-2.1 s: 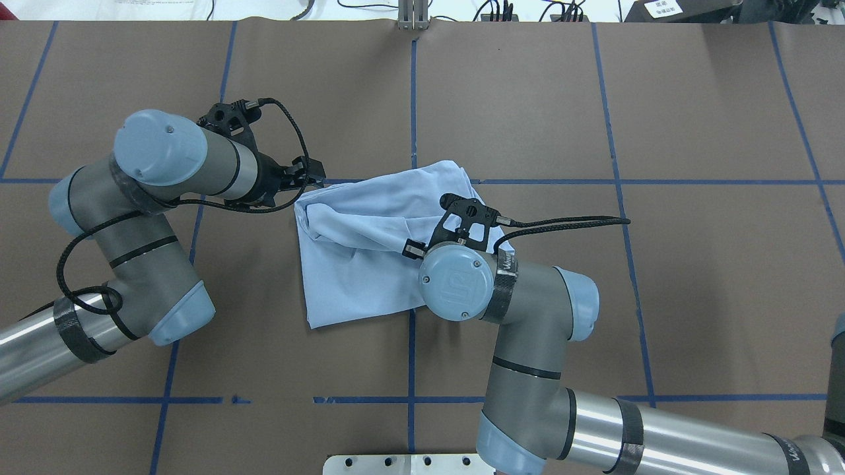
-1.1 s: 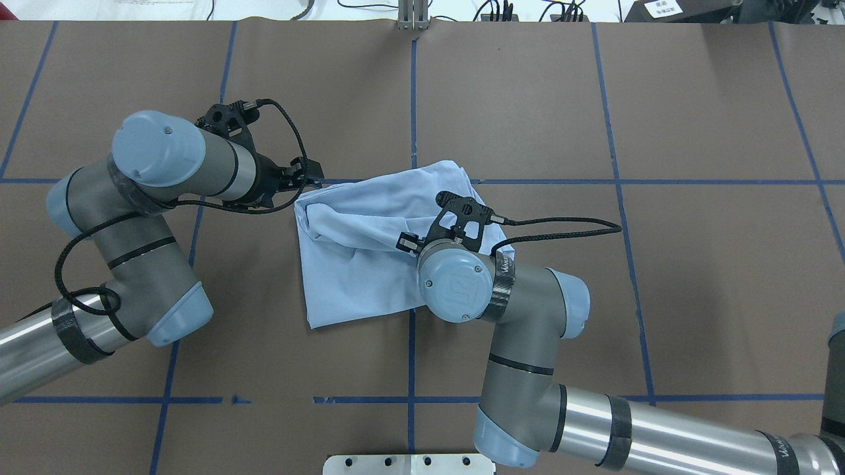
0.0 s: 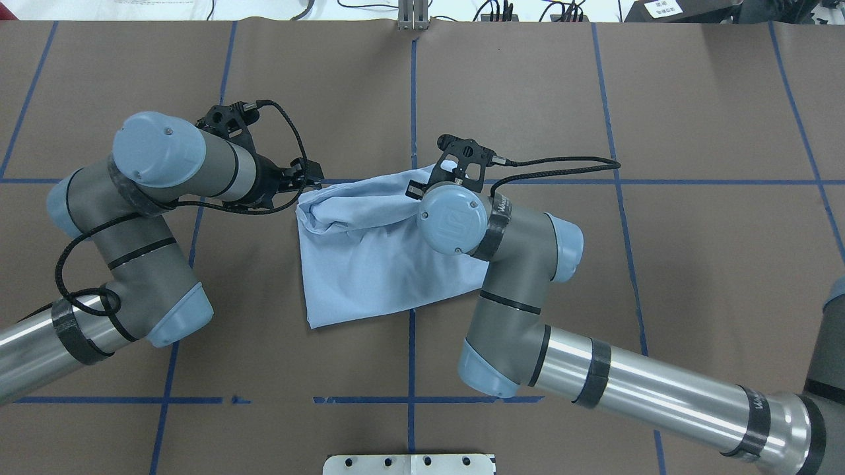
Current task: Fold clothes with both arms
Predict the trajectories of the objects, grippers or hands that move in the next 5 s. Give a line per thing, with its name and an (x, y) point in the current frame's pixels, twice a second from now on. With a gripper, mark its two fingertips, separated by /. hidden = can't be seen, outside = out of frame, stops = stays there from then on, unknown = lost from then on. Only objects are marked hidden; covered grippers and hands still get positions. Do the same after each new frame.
robot's left gripper: (275, 202)/(319, 185) (275, 203)/(319, 185) (279, 210)/(323, 194) (300, 246)/(346, 231) (318, 250)/(364, 236) (306, 226)/(351, 212) (274, 178)/(319, 165) (260, 145)/(306, 134) (197, 120)/(248, 117) (20, 69)/(77, 86) outside
robot's right gripper: (441, 196)/(443, 196) (437, 162)/(441, 163) (426, 131)/(458, 139) (431, 114)/(478, 122) (434, 115)/(481, 123) (435, 115)/(482, 123) (439, 119)/(486, 127) (441, 123)/(489, 130) (515, 94)/(566, 93) (695, 61)/(747, 49) outside

